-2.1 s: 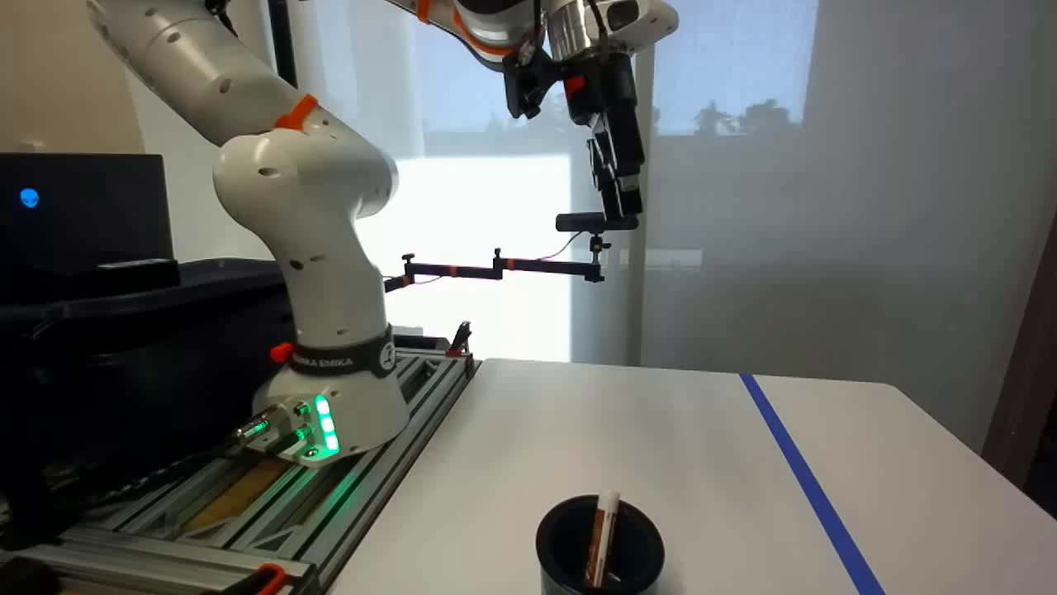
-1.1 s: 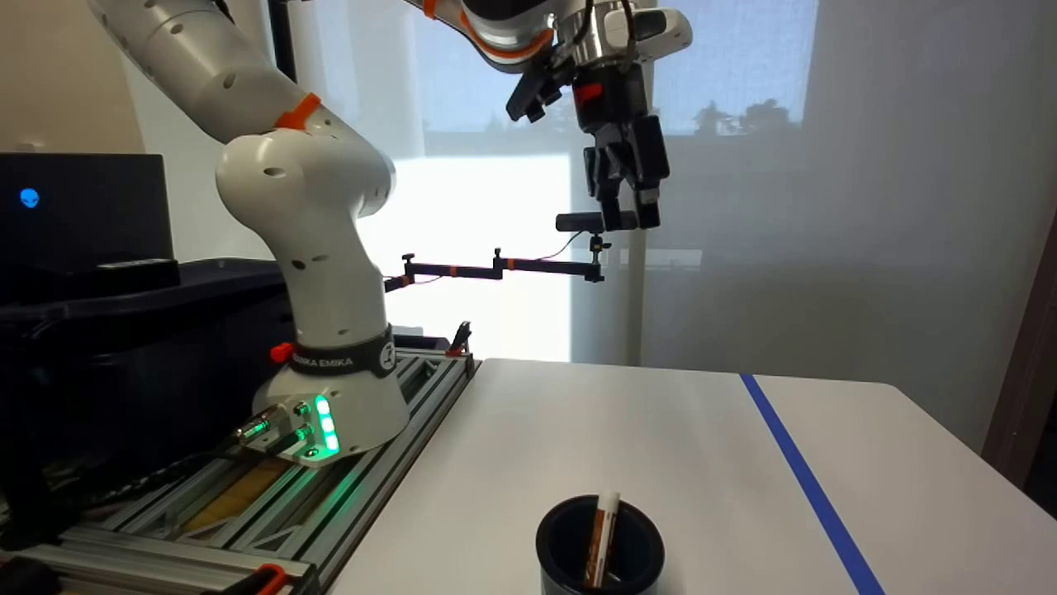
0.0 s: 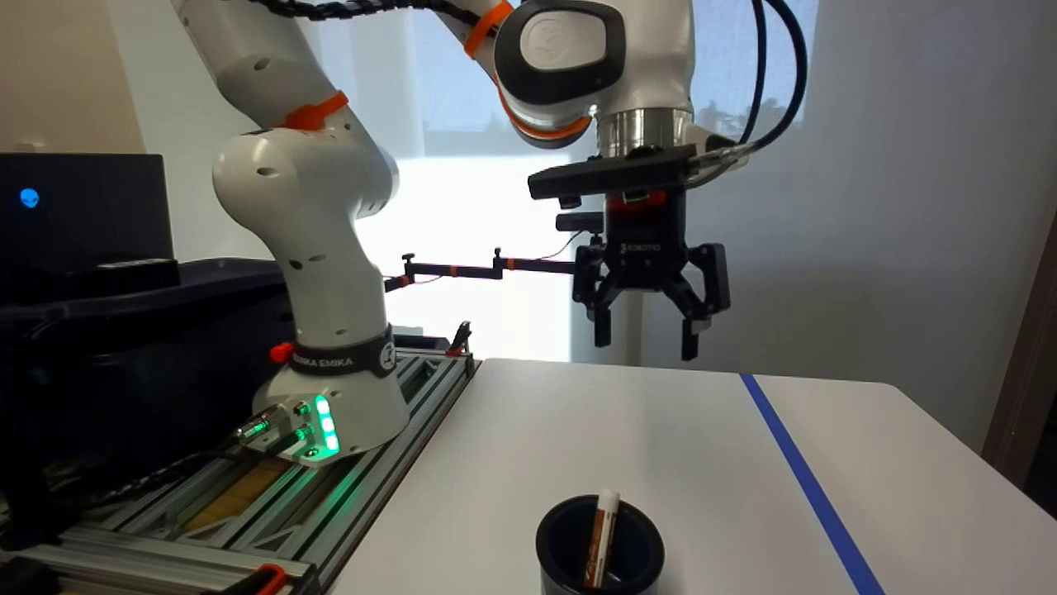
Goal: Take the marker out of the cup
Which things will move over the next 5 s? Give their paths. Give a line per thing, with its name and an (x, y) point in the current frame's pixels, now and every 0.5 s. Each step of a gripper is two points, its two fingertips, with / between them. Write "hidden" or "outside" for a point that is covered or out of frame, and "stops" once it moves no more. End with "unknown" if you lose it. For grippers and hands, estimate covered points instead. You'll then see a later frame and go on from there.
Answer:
gripper: (687, 359)/(606, 347) (696, 416)/(607, 399) (691, 452)/(602, 430) (688, 476)/(599, 452) (694, 494)/(603, 469) (678, 509)/(593, 483) (660, 506)/(588, 483) (655, 506)/(595, 486) (639, 508)/(608, 497) stops

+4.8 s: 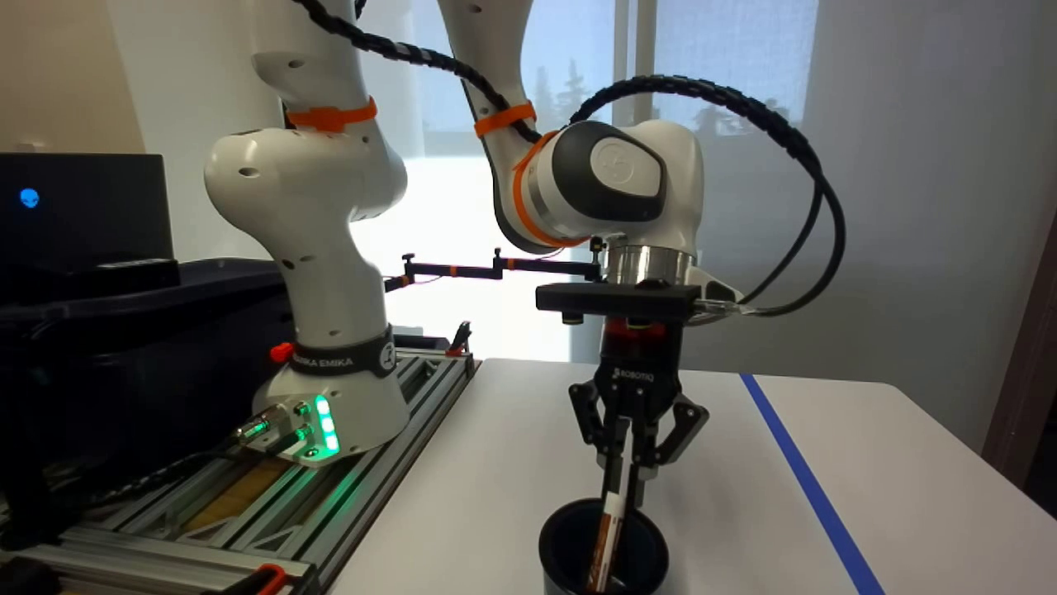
orange and white marker: (601, 564) (608, 539) (614, 514) (671, 440) (706, 413) (695, 457) (667, 503) (651, 525) (643, 534) stops
gripper: (633, 507)/(614, 500) (641, 497)/(622, 491) (647, 450)/(627, 445) (678, 373)/(657, 372) (707, 348)/(688, 351) (694, 400)/(676, 402) (660, 450)/(644, 451) (635, 472)/(619, 473) (650, 457)/(609, 455) (700, 383)/(628, 376) (682, 349)/(611, 337)

